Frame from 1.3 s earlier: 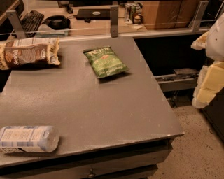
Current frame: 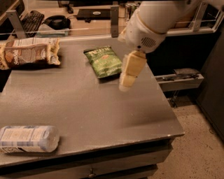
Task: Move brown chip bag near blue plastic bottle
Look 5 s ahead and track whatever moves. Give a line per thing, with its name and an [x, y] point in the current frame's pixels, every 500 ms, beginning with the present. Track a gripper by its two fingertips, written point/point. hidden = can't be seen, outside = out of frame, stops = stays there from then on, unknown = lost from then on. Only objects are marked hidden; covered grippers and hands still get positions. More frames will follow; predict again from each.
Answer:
brown chip bag: [29, 53] [29, 53] [29, 53] [29, 53] [29, 53] [29, 54] [28, 54] [28, 54] [28, 53] [27, 56] [27, 63]
robot gripper: [123, 89]/[120, 38] [103, 82]/[99, 32] [81, 73]/[78, 26] [59, 65]/[59, 22] [40, 62]/[42, 24] [36, 63]/[39, 32] [33, 63]/[37, 39] [32, 61]/[35, 47] [36, 53]/[37, 49] [34, 49]/[36, 45] [33, 53]/[35, 50]

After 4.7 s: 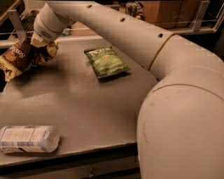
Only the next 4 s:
brown chip bag: [27, 57] [27, 66] [27, 76] [28, 87] [28, 94] [28, 97] [31, 99] [34, 99] [34, 99]
robot gripper: [34, 48]/[35, 44] [33, 56]/[35, 52] [33, 65]/[34, 61] [35, 77]/[37, 73] [36, 84]/[37, 79] [34, 89]/[36, 80] [35, 101]/[40, 66] [47, 106]/[54, 50] [78, 96]/[87, 42]

